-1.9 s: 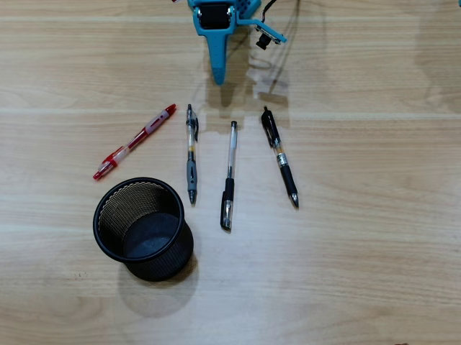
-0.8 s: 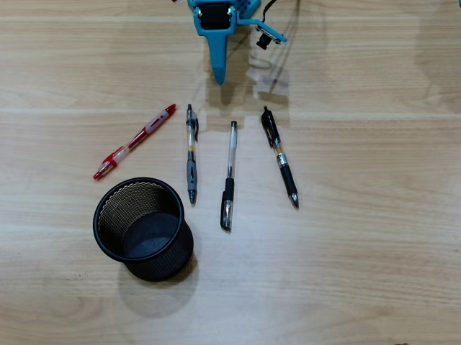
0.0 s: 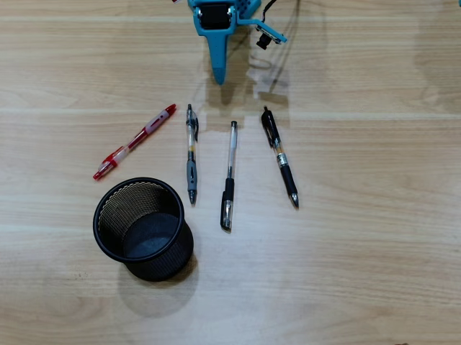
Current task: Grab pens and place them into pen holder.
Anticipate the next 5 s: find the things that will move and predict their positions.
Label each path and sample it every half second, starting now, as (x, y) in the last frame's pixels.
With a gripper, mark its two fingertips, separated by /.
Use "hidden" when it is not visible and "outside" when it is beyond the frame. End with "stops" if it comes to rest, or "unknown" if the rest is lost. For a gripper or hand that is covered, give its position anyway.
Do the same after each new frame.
red pen: (134, 142) (134, 142) (134, 142) (134, 142) (134, 142) (134, 142) (134, 142) (134, 142) (136, 144) (120, 136) (95, 96)
blue robot gripper: (220, 81)/(220, 85) outside outside outside (169, 115)/(177, 118) (146, 124)/(154, 128) (126, 128)/(138, 137) (130, 130)/(145, 141) (134, 140)/(146, 148) (116, 137)/(125, 143) (91, 97)/(103, 103)

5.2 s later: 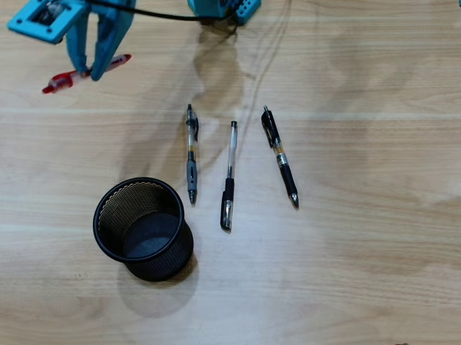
red pen: (86, 74) (122, 57) (158, 91) (133, 173) (113, 208) (148, 216) (153, 233) stops
blue robot gripper: (83, 75)/(96, 80) (116, 65)/(135, 68) (150, 101)/(170, 101) (123, 180)/(143, 183) (104, 211)/(124, 216) (91, 216)/(118, 221) (122, 161)/(133, 164) (189, 121)/(197, 123) (223, 107)/(231, 108) (238, 134)/(247, 134) (229, 149)/(245, 149)

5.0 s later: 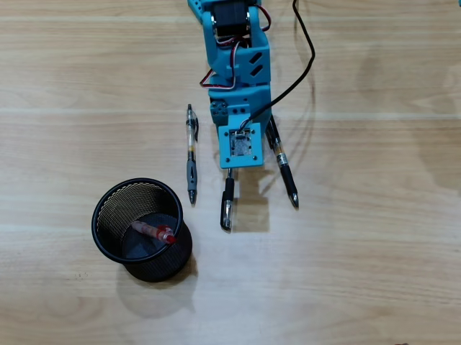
clear pen with black cap: (230, 176) (230, 176) (230, 176) (226, 170) (204, 131) (171, 71) (139, 95) (108, 175) (101, 211) (105, 234) (108, 235)
blue robot gripper: (229, 149)/(245, 149) (223, 157)/(239, 158) (225, 166)/(238, 166) (221, 161)/(231, 161) (197, 128)/(210, 129) (161, 81)/(179, 84) (131, 108)/(150, 111) (105, 184)/(123, 188) (90, 200)/(117, 205) (104, 167)/(122, 171) (134, 110)/(143, 114)

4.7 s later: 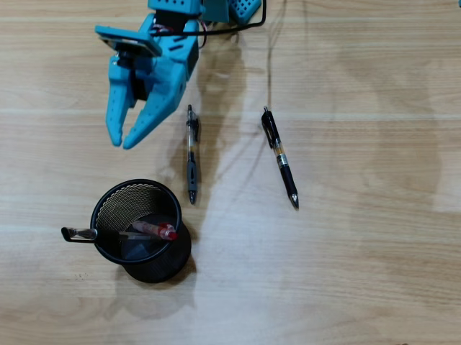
pen with grey grip: (192, 154) (192, 154) (192, 154) (192, 154) (192, 154) (192, 154) (192, 154) (187, 147) (177, 127) (163, 54) (167, 43)
blue robot gripper: (117, 145)/(126, 149) (145, 86)/(154, 90) (192, 78)/(199, 80) (198, 110)/(206, 110) (193, 129)/(204, 129) (188, 142)/(202, 142) (183, 156)/(200, 155) (179, 152)/(194, 151) (171, 131)/(184, 130) (152, 60)/(170, 62) (155, 51)/(176, 54)

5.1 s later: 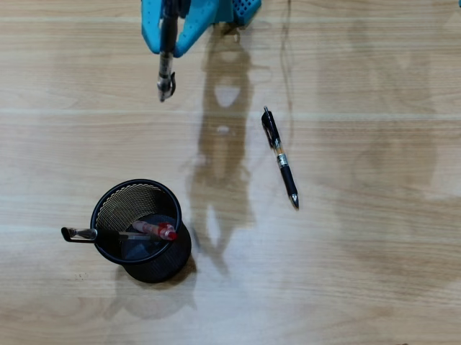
pen with grey grip: (168, 45) (144, 86) (112, 191) (120, 212) (127, 232) (128, 236) stops
blue robot gripper: (156, 52)/(177, 56) (130, 88)/(153, 92) (102, 195)/(120, 198) (97, 186)/(118, 189) (92, 176)/(116, 179) (151, 151)/(171, 153) (227, 122)/(240, 123) (287, 103)/(294, 102) (281, 133)/(291, 131) (273, 147)/(289, 142) (268, 147)/(288, 142)

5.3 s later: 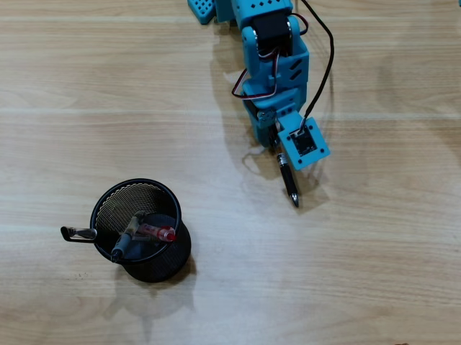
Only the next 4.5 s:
black retractable pen: (281, 157) (280, 156) (284, 155) (275, 134) (257, 105) (199, 115) (140, 126) (126, 159) (111, 193) (112, 213)
blue robot gripper: (265, 147)/(287, 142) (271, 157)/(290, 152) (277, 158)/(288, 152) (265, 136)/(278, 130) (248, 113)/(266, 110) (189, 126)/(209, 126) (130, 139)/(153, 142) (116, 170)/(138, 173) (103, 201)/(123, 204) (93, 213)/(117, 216)

